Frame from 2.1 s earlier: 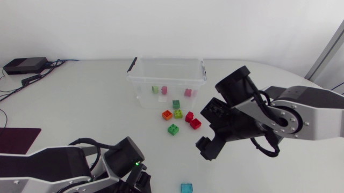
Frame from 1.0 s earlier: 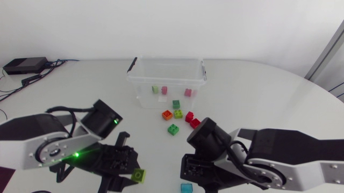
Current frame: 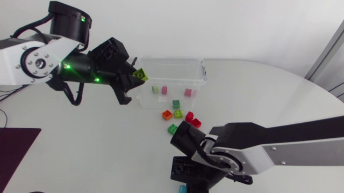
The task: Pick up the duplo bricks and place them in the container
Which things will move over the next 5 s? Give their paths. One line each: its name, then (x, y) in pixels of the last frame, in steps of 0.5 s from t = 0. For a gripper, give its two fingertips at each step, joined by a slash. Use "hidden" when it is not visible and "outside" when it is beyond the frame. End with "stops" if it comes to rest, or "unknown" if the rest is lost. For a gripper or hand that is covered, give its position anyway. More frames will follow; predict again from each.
lime green duplo brick: (140, 75) (150, 64) (156, 88) (158, 98) (158, 98) (158, 98) (158, 98) hidden hidden hidden hidden
translucent blue duplo brick: (184, 190) (186, 162) (190, 116) (189, 86) (186, 64) (186, 86) (186, 103) stops
dark green duplo brick: (176, 104) (176, 104) (176, 104) (176, 104) (176, 104) (172, 104) (169, 104) hidden hidden hidden hidden
red duplo brick: (188, 92) (188, 92) (188, 92) (188, 92) (188, 92) (178, 91) (170, 90) hidden hidden hidden hidden
robot's left gripper: (140, 77)/(144, 85) (148, 64)/(153, 70) (148, 61)/(160, 73) (133, 60)/(148, 77) (140, 105)/(149, 128) (154, 124)/(160, 148) (161, 124)/(169, 144) (165, 121)/(175, 138) (167, 123)/(177, 137) (171, 128)/(178, 136) (171, 132)/(177, 138)
robot's right gripper: outside/(190, 190) (190, 174)/(192, 167) (192, 129)/(195, 123) (188, 85)/(192, 82) (185, 71)/(189, 68) (189, 67)/(200, 60) (216, 93)/(233, 78) (226, 135)/(242, 119) (234, 169)/(245, 145) outside/(243, 173) outside/(236, 191)

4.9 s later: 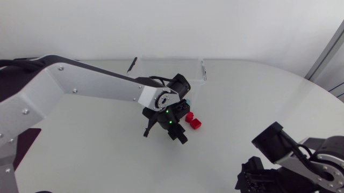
green duplo brick: hidden hidden hidden hidden hidden hidden (149, 56) (150, 65) (153, 80) (155, 95) (156, 101)
red duplo brick: hidden hidden (225, 179) (225, 178) (225, 178) (221, 167) (216, 153) (209, 130) (199, 103) (189, 75) (183, 86)
robot's left gripper: (171, 131)/(176, 138) (172, 132)/(177, 138) (170, 134)/(175, 140) (169, 134)/(174, 141) (162, 140)/(167, 147) (152, 104)/(158, 111) (144, 65)/(152, 70) (143, 55)/(152, 61) (137, 59)/(153, 68) (135, 80)/(150, 94) (147, 105)/(160, 119)
robot's right gripper: outside/(237, 192) outside/(238, 191) (227, 184)/(225, 158) (225, 189)/(225, 161) outside/(224, 169) (224, 189)/(225, 178) (219, 171)/(220, 162) (207, 135)/(210, 127) (194, 93)/(199, 87) (184, 72)/(189, 67) (180, 69)/(191, 62)

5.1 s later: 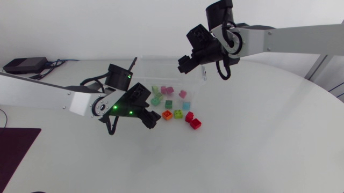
lime green duplo brick: (159, 96) (159, 96) hidden hidden hidden (159, 96) (159, 96) (159, 96) (162, 96) (167, 94) (167, 94)
orange duplo brick: (167, 115) (167, 115) (167, 115) (167, 115) (166, 115) (161, 113) (151, 97) (141, 67) (152, 83) (162, 103) (160, 103)
red duplo brick: (196, 124) (196, 124) (196, 124) (196, 124) (196, 124) (195, 124) (196, 120) (198, 112) (200, 98) (196, 79) (190, 73)
robot's left gripper: (149, 108)/(161, 121) (156, 112)/(167, 123) (160, 114)/(170, 124) (161, 116)/(170, 124) (163, 116)/(169, 121) (156, 118)/(162, 123) (147, 99)/(154, 104) (137, 72)/(145, 77) (141, 68)/(148, 72) (134, 68)/(149, 76) (110, 71)/(130, 82)
robot's right gripper: (179, 67)/(192, 58) (192, 78)/(210, 66) (205, 96)/(223, 84) (206, 121)/(222, 108) (198, 139)/(211, 126) (192, 132)/(204, 120) (194, 130)/(199, 125) (198, 119)/(202, 115) (200, 107)/(205, 102) (197, 85)/(203, 80) (184, 73)/(190, 69)

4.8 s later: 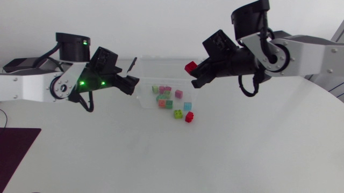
orange duplo brick: (162, 103) (158, 103) (155, 103) stops
red duplo brick: (191, 68) (188, 81) (185, 94) (184, 99) stops
red duplo brick: (189, 117) (189, 117) (189, 117) (189, 117) (189, 117) (189, 117) (189, 116) (195, 106) (201, 82) (193, 63) (185, 69)
robot's left gripper: (122, 72)/(140, 83) (96, 70)/(118, 82) (76, 80)/(101, 91) (68, 89)/(95, 99) (59, 91)/(87, 99) (59, 96)/(87, 103) (53, 97)/(83, 105) (44, 100)/(76, 106) (42, 104)/(74, 111) (42, 112)/(74, 119) (44, 116)/(75, 120)
robot's right gripper: (190, 76)/(196, 71) (180, 77)/(187, 73) (186, 74)/(203, 63) (191, 107)/(207, 94) (186, 127)/(198, 115) (185, 127)/(196, 116) (185, 124)/(192, 116) (190, 120)/(194, 115) (196, 88)/(203, 83) (186, 70)/(193, 66) (181, 70)/(187, 67)

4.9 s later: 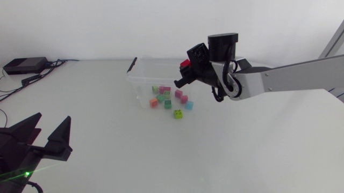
red duplo brick: (185, 64) (181, 88) (178, 103) stops
lime green duplo brick: (178, 114) (178, 114) (178, 114) (178, 114) (178, 114) (178, 114) (179, 113) (179, 113) (179, 115) (182, 101) (182, 68)
robot's right gripper: (180, 70)/(187, 66) (183, 62)/(197, 55) (185, 71)/(207, 63) (175, 110)/(198, 101) (169, 126)/(187, 119) (170, 120)/(187, 114) (174, 115)/(190, 110) (175, 118)/(189, 113) (177, 118)/(183, 116) (179, 113)/(186, 110) (180, 73)/(188, 71)

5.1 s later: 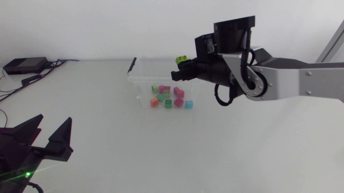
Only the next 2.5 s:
lime green duplo brick: (182, 61) (175, 68) (169, 86) stops
robot's right gripper: (178, 69)/(186, 66) (172, 74)/(181, 72) (183, 50)/(205, 45) (250, 58)/(281, 53) (277, 90)/(309, 87) (271, 115)/(302, 113)

